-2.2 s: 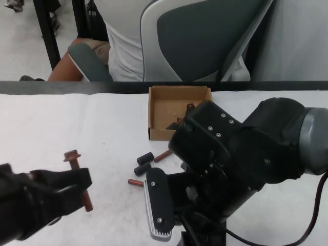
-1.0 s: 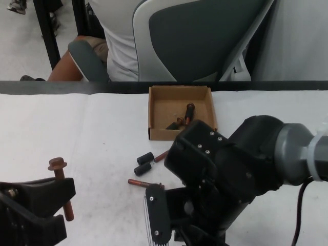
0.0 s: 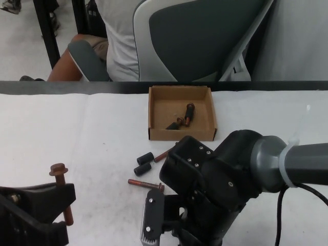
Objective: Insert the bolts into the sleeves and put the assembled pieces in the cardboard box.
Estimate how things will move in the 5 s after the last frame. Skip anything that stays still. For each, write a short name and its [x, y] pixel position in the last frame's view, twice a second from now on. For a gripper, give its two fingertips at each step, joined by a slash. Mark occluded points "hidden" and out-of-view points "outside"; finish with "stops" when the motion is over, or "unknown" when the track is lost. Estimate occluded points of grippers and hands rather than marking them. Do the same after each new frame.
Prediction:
copper bolt: [63, 193] [65, 180] [81, 166] [112, 155] [143, 145] [158, 145] [162, 149] [165, 153] [167, 157] [169, 161] [168, 158]
black sleeve: hidden hidden [170, 223] [176, 212] [183, 200] [184, 195] [179, 197] [177, 197] [176, 196] [176, 196] [177, 181]
left gripper: [73, 191]/[71, 198] [75, 178]/[73, 185] [91, 165]/[89, 171] [122, 155]/[119, 161] [153, 145]/[150, 151] [168, 144]/[165, 150] [172, 148]/[169, 154] [174, 152]/[172, 158] [176, 156]/[173, 162] [178, 160]/[175, 165] [177, 157]/[174, 163]
right gripper: [176, 234]/[177, 224] [178, 239]/[180, 229] [167, 237]/[170, 231] [172, 227]/[175, 220] [178, 217]/[180, 209] [178, 213]/[181, 204] [174, 215]/[176, 206] [172, 216]/[174, 206] [171, 215]/[174, 206] [171, 215]/[173, 205] [171, 200]/[173, 191]

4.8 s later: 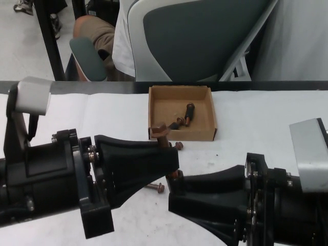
copper bolt: [168, 157] [168, 158] [181, 166] [199, 151] [217, 135] [204, 108] [192, 92] [192, 102] [201, 105] [198, 118] [202, 119]
black sleeve: [177, 184] [177, 177] [179, 158] [197, 143] [216, 127] [202, 100] hidden [190, 101] [199, 102] [197, 116] [203, 117]
left gripper: [177, 157]/[174, 163] [177, 157]/[174, 163] [182, 167]/[167, 151] [170, 184]/[153, 170] [158, 201]/[139, 189] [156, 213]/[135, 196] [155, 198]/[136, 181] [155, 205]/[136, 187] [155, 207]/[138, 188] [153, 191]/[139, 171] [141, 206]/[139, 182]
right gripper: [171, 203]/[173, 194] [171, 196]/[173, 186] [173, 173]/[176, 162] [190, 155]/[193, 147] [208, 136]/[211, 132] [196, 107]/[200, 102] [184, 92]/[189, 86] [185, 102]/[191, 97] [195, 106]/[201, 100] [192, 111]/[204, 103] [190, 111]/[202, 103]

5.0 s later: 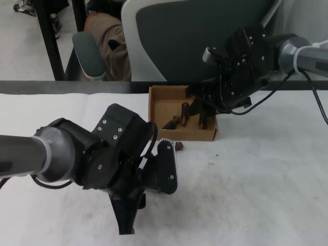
copper bolt: [147, 186] hidden hidden hidden [147, 168] [148, 169] [148, 172] [155, 176] [167, 182] [168, 160] [163, 155]
copper bolt: [169, 152] [169, 152] [169, 152] [169, 152] [169, 152] [166, 153] [162, 154] [160, 155] [160, 155] hidden hidden
left gripper: [141, 206]/[139, 182] [145, 205]/[144, 181] [149, 204]/[149, 181] [149, 193]/[149, 170] [149, 180]/[147, 161] [150, 177]/[148, 163] [151, 178]/[148, 167] [158, 181]/[155, 172] [169, 185]/[165, 179] [170, 165]/[165, 159] [167, 160]/[161, 156]
right gripper: [190, 111]/[202, 103] [203, 122]/[211, 115] [216, 132]/[219, 127] [233, 143]/[234, 138] [241, 146]/[242, 142] [241, 142]/[242, 138] [240, 138]/[241, 134] [240, 134]/[241, 130] [240, 130]/[241, 127] [238, 141]/[239, 137] [221, 144]/[222, 139]

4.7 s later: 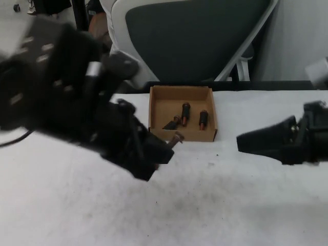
copper bolt: [168, 151] [160, 158] [152, 166] [145, 173] [146, 175] [146, 175] [145, 174] [144, 170] [143, 167] [134, 189] [125, 211]
left gripper: [171, 157]/[165, 151] [165, 162]/[159, 159] [159, 168]/[154, 168] [153, 174]/[149, 176] [154, 177]/[150, 179] [154, 177]/[150, 179] [153, 176]/[149, 178] [152, 171]/[148, 174] [152, 167]/[148, 170] [141, 191]/[136, 191] [129, 215]/[124, 212]
right gripper: [238, 145]/[239, 141] [210, 143]/[210, 138] [182, 140]/[181, 135] [154, 138]/[153, 132] [141, 133]/[139, 128] [138, 136]/[136, 131] [154, 151]/[152, 146] [154, 138]/[152, 132] [153, 125]/[152, 119] [166, 146]/[163, 141] [178, 168]/[175, 162]

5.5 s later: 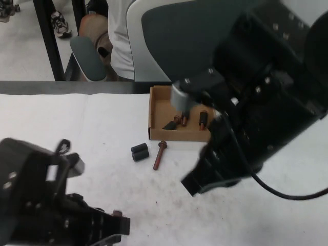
copper bolt: [115, 233] [114, 242] [115, 245] hidden hidden hidden [112, 238] hidden hidden hidden hidden
left gripper: [118, 239]/[112, 233] [118, 242]/[110, 238] [120, 243]/[110, 238] [122, 245]/[111, 241] [122, 244]/[110, 241] [121, 242]/[108, 238] [119, 240]/[106, 237] [116, 243]/[104, 241] [113, 245]/[101, 245] [111, 245]/[99, 245] [108, 245]/[97, 245]
right gripper: [190, 189]/[187, 183] [210, 191]/[206, 185] [219, 193]/[215, 187] [217, 191]/[214, 185] [208, 180]/[207, 172] [194, 165]/[197, 154] [182, 152]/[188, 138] [175, 147]/[181, 134] [169, 142]/[174, 129] [162, 132]/[165, 120] [147, 151]/[148, 137]

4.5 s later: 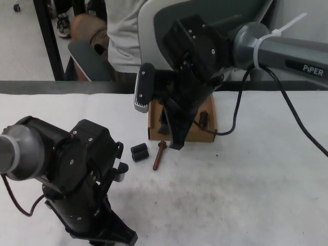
copper bolt: hidden hidden hidden [85, 228] [77, 183] [74, 198] [73, 204] [73, 204] [74, 204] [76, 190] [70, 190]
black sleeve: [139, 149] [139, 149] [139, 149] [139, 149] [139, 149] [139, 149] [139, 149] [139, 149] [139, 149] [131, 136] [129, 133]
left gripper: [111, 245]/[99, 245] [108, 245]/[97, 245] [108, 245]/[96, 245] [92, 226]/[84, 222] [86, 177]/[77, 177] [83, 192]/[74, 191] [82, 198]/[73, 197] [82, 198]/[73, 197] [84, 199]/[75, 198] [86, 184]/[77, 184] [81, 184]/[73, 184]
right gripper: [162, 132]/[165, 120] [147, 151]/[148, 137] [138, 159]/[139, 143] [142, 154]/[143, 138] [142, 148]/[142, 134] [139, 155]/[141, 141] [138, 160]/[140, 145] [135, 164]/[137, 150] [134, 162]/[136, 149] [140, 170]/[140, 156] [141, 159]/[140, 147]

